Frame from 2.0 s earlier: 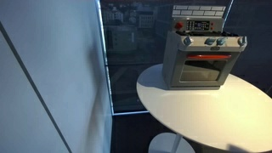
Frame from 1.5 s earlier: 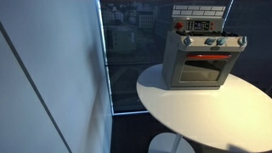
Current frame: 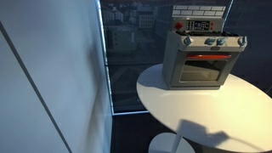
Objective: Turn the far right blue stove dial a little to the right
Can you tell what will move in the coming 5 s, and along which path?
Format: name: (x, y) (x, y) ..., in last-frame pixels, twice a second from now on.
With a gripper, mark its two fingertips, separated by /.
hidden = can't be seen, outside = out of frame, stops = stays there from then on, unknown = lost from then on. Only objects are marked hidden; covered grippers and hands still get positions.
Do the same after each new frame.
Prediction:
gripper: outside outside (268, 40)/(253, 41) (247, 39)/(232, 40) (240, 39)/(226, 40) (238, 40)/(224, 41) (227, 41)/(214, 42) (214, 42)/(202, 43) (205, 39)/(193, 41) (199, 39)/(187, 41) (196, 38)/(184, 40)

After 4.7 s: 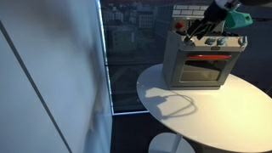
gripper: (197, 39)/(186, 41) (195, 39)/(184, 40) (194, 40)/(182, 41) (192, 41)/(182, 43) stops

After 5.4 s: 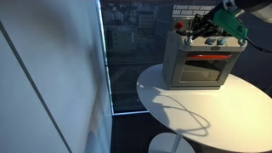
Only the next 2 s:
gripper: (191, 39)/(188, 36) (201, 33)/(189, 25) (212, 35)/(196, 25) (228, 37)/(211, 29) (242, 42)/(222, 36)

